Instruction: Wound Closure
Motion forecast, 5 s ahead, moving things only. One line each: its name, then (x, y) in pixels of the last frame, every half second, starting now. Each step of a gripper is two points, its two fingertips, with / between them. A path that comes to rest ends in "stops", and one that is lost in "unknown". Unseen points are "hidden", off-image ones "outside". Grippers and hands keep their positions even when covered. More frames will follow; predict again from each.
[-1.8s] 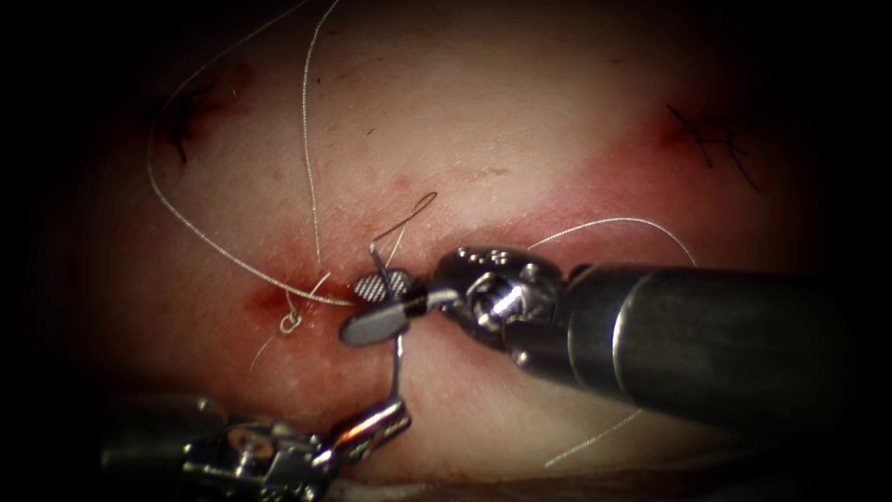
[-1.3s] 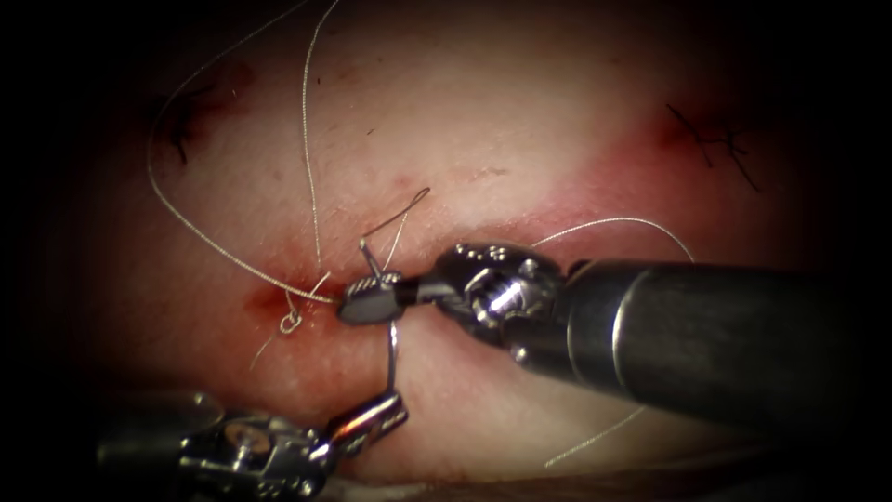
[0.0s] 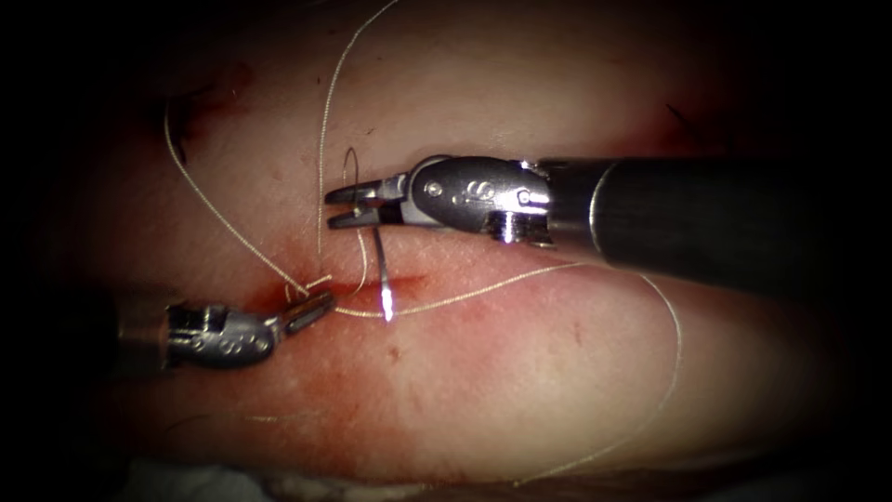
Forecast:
curved suture needle: (378, 257) (344, 254) (332, 257) (332, 263) (343, 265) (353, 257) (354, 247) (347, 239) (347, 233) (343, 216) (338, 222)
pale suture thread: (390, 248) (308, 220) (290, 211) (290, 205) (295, 206) (304, 215) (320, 224) (330, 223) stops
left gripper: (329, 294)/(333, 304) (321, 300)/(325, 310) (328, 308)/(332, 321) (322, 321)/(326, 333) (317, 325)/(321, 337) (323, 328)/(328, 341) (344, 339)/(348, 353) (349, 334)/(353, 348) stops
right gripper: (325, 198)/(328, 223) (288, 222)/(294, 244) (275, 230)/(282, 252) (287, 239)/(293, 259) (302, 242)/(307, 262) (316, 232)/(316, 254) (320, 221)/(319, 243) (310, 215)/(309, 237) (308, 200)/(307, 222) (301, 174)/(300, 197) (296, 183)/(294, 205)

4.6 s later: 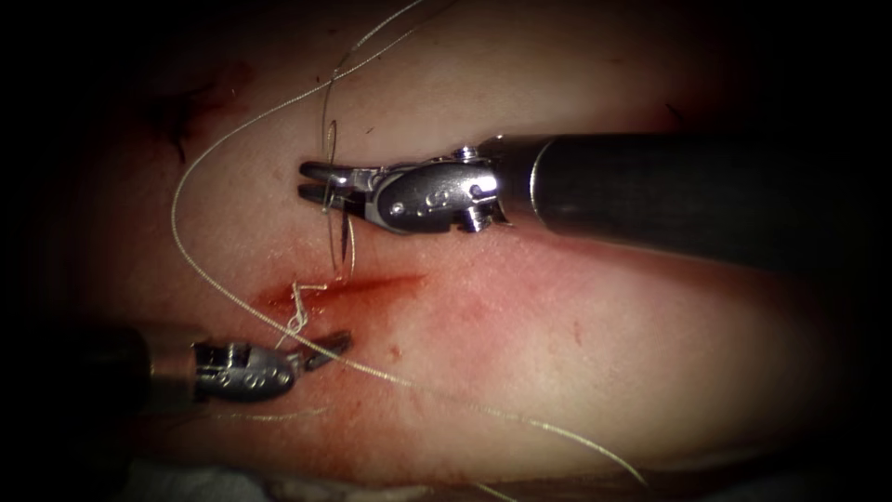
curved suture needle: (341, 212) (339, 226) (342, 236) (343, 238) (345, 240) (351, 244) (363, 250) (373, 257) (365, 257) (349, 261) (343, 272)
left gripper: (347, 332)/(351, 344) (346, 332)/(350, 344) (344, 332)/(349, 344) (345, 331)/(349, 344) (345, 330)/(350, 343) (342, 322)/(346, 335) (332, 306)/(335, 316) (330, 288)/(333, 301) (333, 290)/(335, 320) (330, 306)/(331, 336) (327, 309)/(328, 335)
right gripper: (300, 169)/(298, 191) (297, 187)/(296, 210) (304, 200)/(302, 223) (308, 199)/(306, 222) (311, 199)/(309, 222) (319, 201)/(316, 225) (331, 209)/(328, 232) (341, 215)/(338, 238) (334, 215)/(332, 238) (316, 222)/(315, 245) (303, 240)/(305, 260)

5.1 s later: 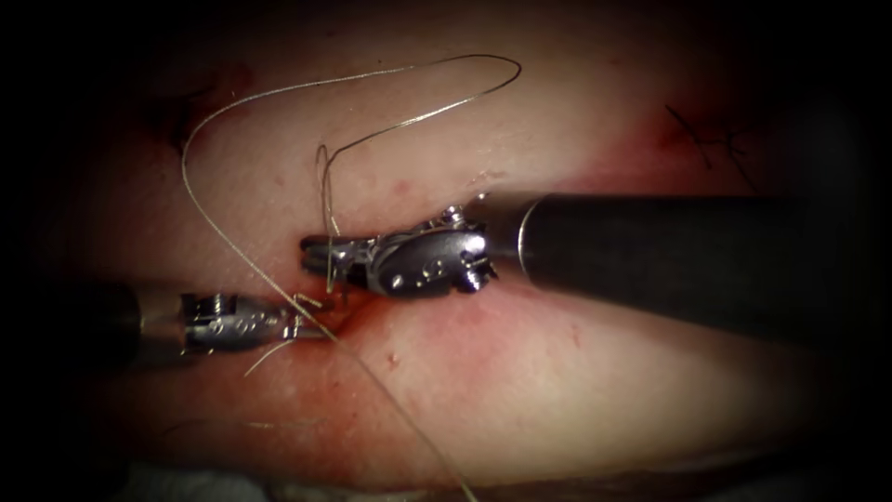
curved suture needle: (341, 275) (335, 288) (339, 286) (344, 279) (341, 282) (340, 282) (341, 283) (335, 291) (327, 307) (333, 308) (334, 312)
pale suture thread: (340, 201) (335, 212) (340, 210) (347, 205) (347, 206) (350, 204) (350, 203) (344, 205) (323, 214) (328, 212) (323, 206)
left gripper: (326, 310)/(328, 335) (327, 316)/(328, 336) (323, 326)/(324, 344) (316, 336)/(316, 356) (350, 360)/(350, 370) (355, 354)/(355, 367) (350, 354)/(350, 367) (347, 356)/(347, 369) (340, 360)/(340, 371) (337, 361)/(337, 374) (333, 364)/(333, 376)
right gripper: (301, 244)/(302, 264) (294, 265)/(299, 284) (300, 257)/(302, 278) (307, 243)/(307, 265) (302, 247)/(304, 268) (300, 247)/(300, 268) (301, 247)/(301, 268) (294, 257)/(295, 281) (285, 280)/(285, 305) (288, 273)/(284, 301) (290, 273)/(284, 301)

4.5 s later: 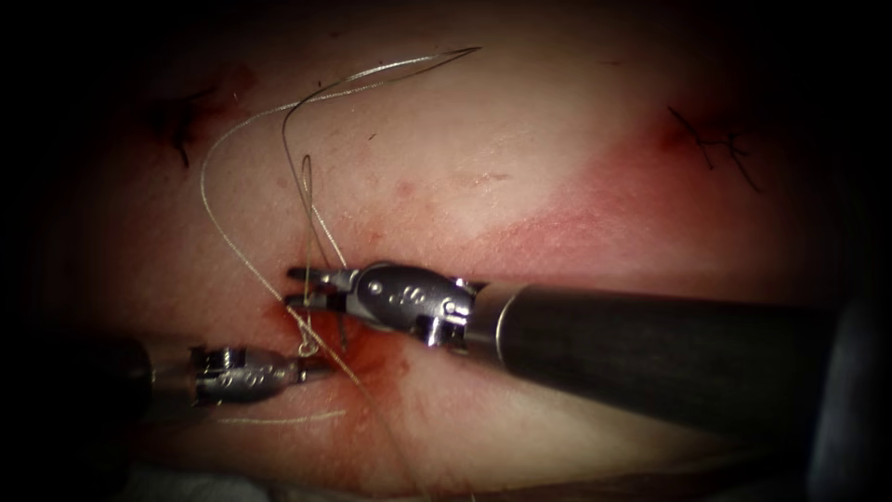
curved suture needle: (333, 308) (334, 312) (336, 314) (336, 318) (334, 353) (332, 355) (330, 336) (328, 317) (326, 317) (324, 329) (290, 429)
pale suture thread: (328, 212) (323, 206) (325, 199) (326, 202) (337, 201) (341, 206) (341, 216) (341, 225) (335, 231) (324, 234) (282, 242)
left gripper: (337, 361)/(337, 374) (333, 364)/(333, 376) (328, 365)/(328, 378) (328, 367)/(328, 379) (333, 356)/(334, 367) (332, 347)/(336, 365) (327, 339)/(335, 368) (322, 331)/(335, 372) (325, 343)/(336, 378) (333, 367)/(339, 385) outside
right gripper: (288, 273)/(284, 301) (290, 273)/(284, 301) (293, 272)/(288, 300) (297, 276)/(291, 303) (297, 318)/(296, 343) (322, 324)/(324, 355) (364, 306)/(366, 347) (406, 288)/(408, 339) (423, 281)/(425, 337) stops

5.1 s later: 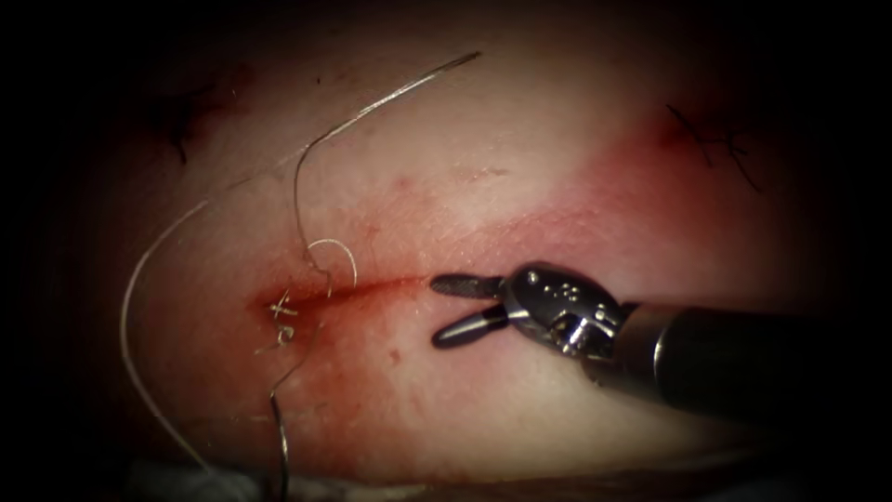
curved suture needle: (282, 453) (193, 301) (150, 190) (176, 199) (170, 202) (167, 203) (174, 199) (172, 198) (170, 197) stops
pale suture thread: (272, 244) (282, 226) (276, 245) (289, 251) (279, 259) (272, 266) (272, 271) (275, 264) (277, 258) (280, 251) (277, 297)
left gripper: outside (192, 372)/(200, 398) (153, 256)/(162, 281) (183, 270)/(194, 296) (176, 272)/(187, 298) (171, 272)/(183, 298) (177, 264)/(190, 291) (174, 262)/(187, 289) (171, 260)/(185, 287) stops
right gripper: (431, 283)/(432, 342) (418, 314)/(421, 378) (362, 322)/(362, 390) (321, 316)/(315, 370) (329, 367)/(327, 397) (342, 403)/(342, 425) (372, 382)/(369, 459) (349, 369)/(348, 423) (327, 355)/(326, 388) (304, 342)/(304, 353) (381, 495)/(381, 500)

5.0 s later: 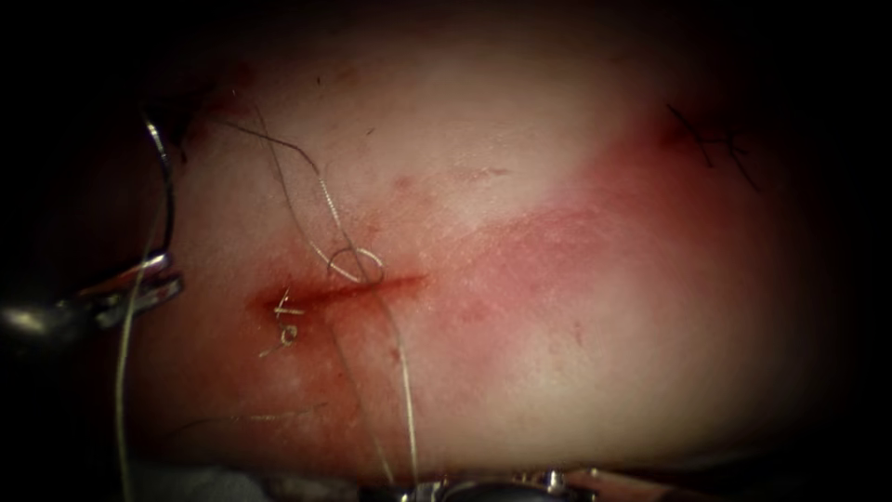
curved suture needle: (167, 192) (167, 192) (164, 192) (149, 193) (122, 194) (95, 195) (104, 194) (116, 194) stops
pale suture thread: (277, 297) (275, 310) (297, 307) (303, 290) (300, 290) (297, 290) (291, 291) (292, 296) (305, 307) (309, 322) (291, 332)
left gripper: (169, 257)/(183, 283) (168, 256)/(182, 282) (165, 255)/(179, 281) (150, 252)/(162, 279) (121, 252)/(131, 279) (91, 251)/(100, 279) (100, 253)/(111, 280) (111, 254)/(124, 282) stops
right gripper: (381, 495)/(381, 500) outside (494, 398)/(488, 471) (520, 283)/(508, 358) (474, 291)/(469, 361) (427, 300)/(430, 365) (366, 305)/(375, 365) (329, 328)/(341, 377) (337, 378)/(342, 404) (341, 409)/(343, 421) outside

